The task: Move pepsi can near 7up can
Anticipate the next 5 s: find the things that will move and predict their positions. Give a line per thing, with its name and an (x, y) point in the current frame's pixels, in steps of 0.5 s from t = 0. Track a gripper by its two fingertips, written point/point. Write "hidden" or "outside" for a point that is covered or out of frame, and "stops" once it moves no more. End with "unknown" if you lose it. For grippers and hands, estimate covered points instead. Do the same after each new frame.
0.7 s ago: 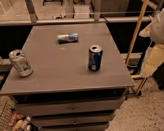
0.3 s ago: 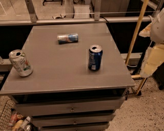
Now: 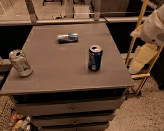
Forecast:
blue pepsi can: (95, 58) (95, 58) (95, 58) (95, 58) (95, 58) (94, 55) (89, 50) (87, 50) (72, 51) (56, 53) (50, 57)
robot gripper: (131, 72)/(131, 35) (109, 63)/(112, 33) (94, 60)/(100, 33) (93, 63)/(99, 37) (93, 62)/(97, 43) (92, 58)/(94, 46) (87, 52)/(90, 40) (85, 52)/(88, 41) (71, 54)/(72, 41) (56, 56)/(55, 43) (49, 59)/(49, 46)

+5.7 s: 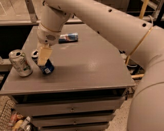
blue pepsi can: (43, 62) (41, 61) (39, 61) (40, 60) (40, 60) (39, 61) (37, 61) (35, 62) stops
robot gripper: (41, 64)/(40, 51) (39, 63)/(38, 51) (38, 63)/(37, 50) (38, 62)/(37, 49) (38, 62)/(38, 49) (37, 62)/(36, 50) (35, 63)/(35, 50) (34, 64)/(33, 51) (33, 64)/(32, 51) (35, 69)/(31, 45) (40, 69)/(34, 42)

